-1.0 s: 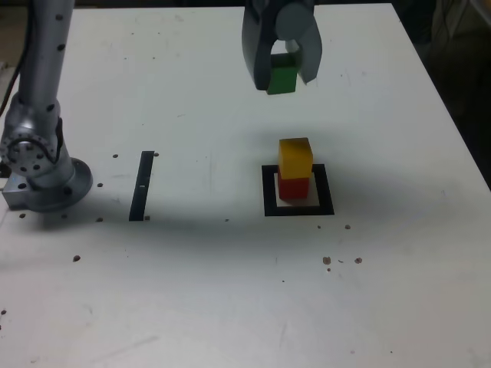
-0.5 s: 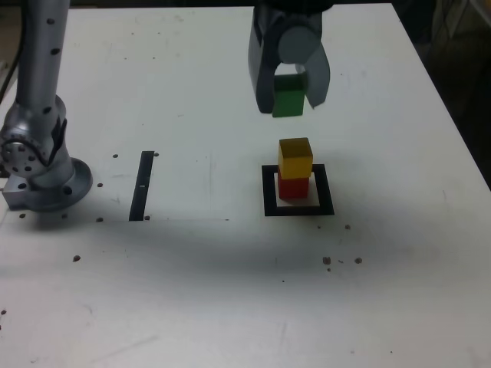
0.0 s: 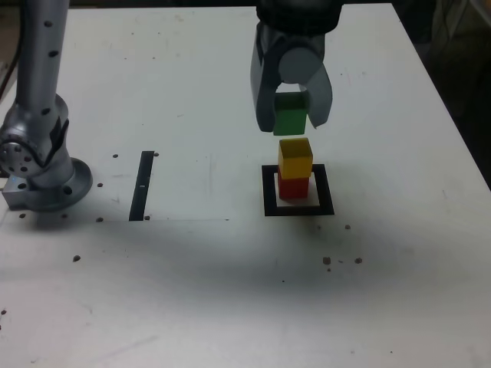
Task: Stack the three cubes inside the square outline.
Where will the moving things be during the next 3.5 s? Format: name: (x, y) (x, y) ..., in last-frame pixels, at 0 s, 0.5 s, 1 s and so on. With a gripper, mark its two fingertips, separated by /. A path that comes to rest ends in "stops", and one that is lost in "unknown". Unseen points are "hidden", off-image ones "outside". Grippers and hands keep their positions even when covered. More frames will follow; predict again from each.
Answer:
green cube: (290, 113) (296, 124) (299, 133) stops
gripper: (299, 126)/(276, 124) (307, 140)/(284, 139) (308, 143)/(286, 142) (353, 147)/(282, 142) (335, 123)/(263, 123) (293, 109)/(221, 110) (234, 119)/(163, 118) (194, 142)/(124, 138)

